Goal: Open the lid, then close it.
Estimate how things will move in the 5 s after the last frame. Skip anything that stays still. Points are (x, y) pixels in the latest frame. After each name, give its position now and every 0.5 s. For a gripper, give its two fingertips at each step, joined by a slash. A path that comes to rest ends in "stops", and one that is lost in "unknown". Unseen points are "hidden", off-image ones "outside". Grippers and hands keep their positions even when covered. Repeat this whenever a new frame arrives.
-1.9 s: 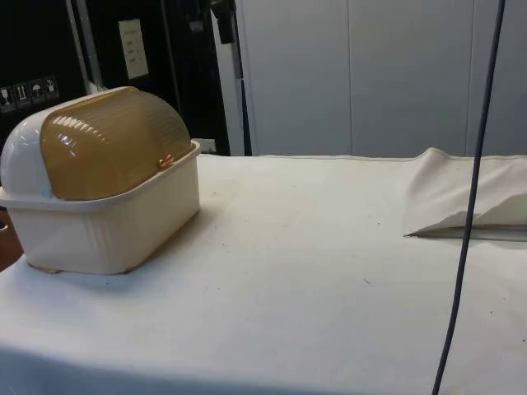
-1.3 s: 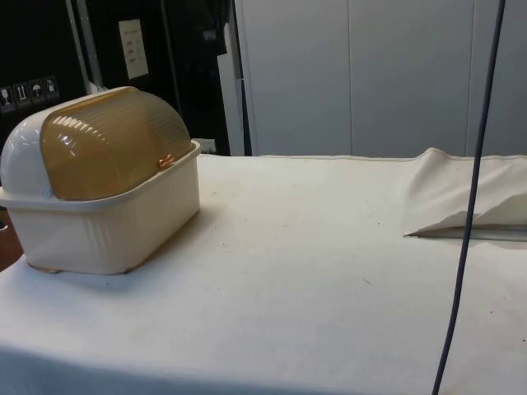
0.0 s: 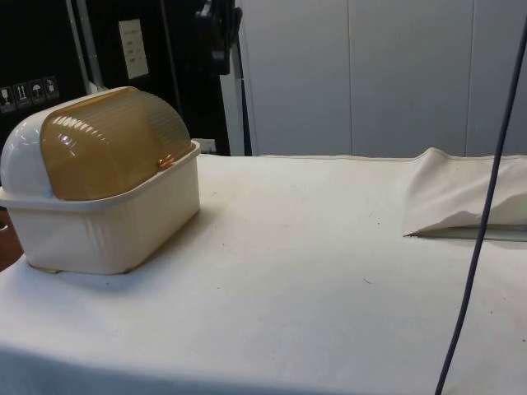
translucent amber lid: (112, 142) (112, 142) (112, 142) (112, 142) (112, 142) (112, 142) (112, 142) (112, 142) (110, 141) (103, 137) (96, 132)
black robot gripper: (222, 74)/(225, 72) (225, 92)/(228, 89) (222, 108)/(225, 106) (217, 126)/(220, 123) (210, 150)/(212, 147) (197, 163)/(199, 160) (186, 166)/(188, 163) (181, 166)/(183, 164) (174, 163)/(177, 161) (166, 150)/(168, 147) (153, 132)/(156, 129)

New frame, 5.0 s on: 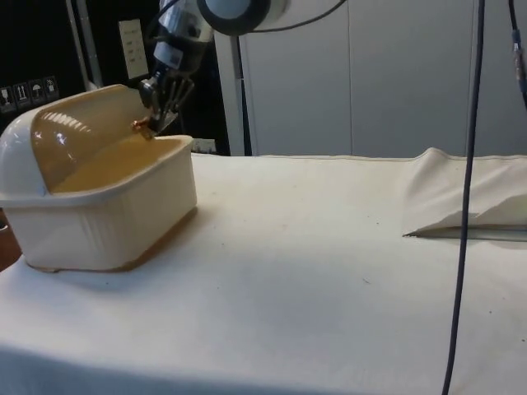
black robot gripper: (153, 132)/(156, 129) (133, 115)/(136, 112) (115, 105)/(117, 103) (114, 93)/(116, 90) (105, 83)/(108, 80) (94, 74)/(97, 71) (88, 77)/(91, 75) (86, 90)/(88, 87) (83, 102)/(85, 100) (89, 102)/(92, 99) (88, 105)/(90, 103)

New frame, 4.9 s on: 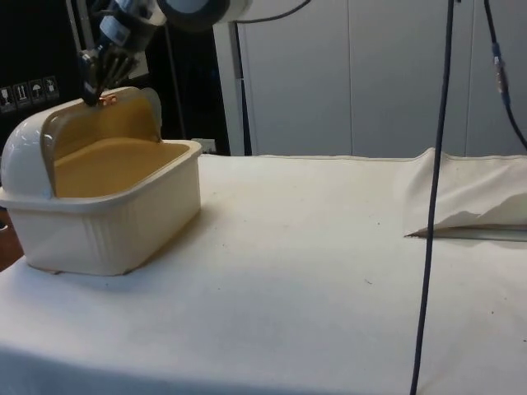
black robot gripper: (89, 105)/(91, 103) (84, 104)/(86, 102) (83, 103)/(85, 100) (98, 98)/(100, 96) (109, 98)/(111, 96) (105, 89)/(108, 86) (90, 77)/(92, 75) (88, 88)/(91, 86) (90, 104)/(93, 102) (100, 116)/(102, 114) (120, 131)/(123, 128)

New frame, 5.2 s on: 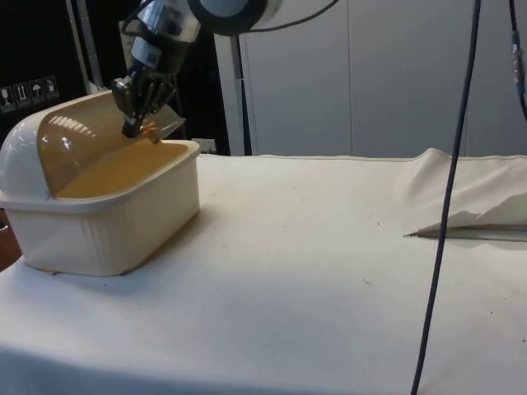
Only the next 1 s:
translucent amber lid: (102, 137) (111, 143) (111, 143)
black robot gripper: (128, 137)/(131, 134) (151, 153)/(153, 151) (175, 147)/(178, 145)

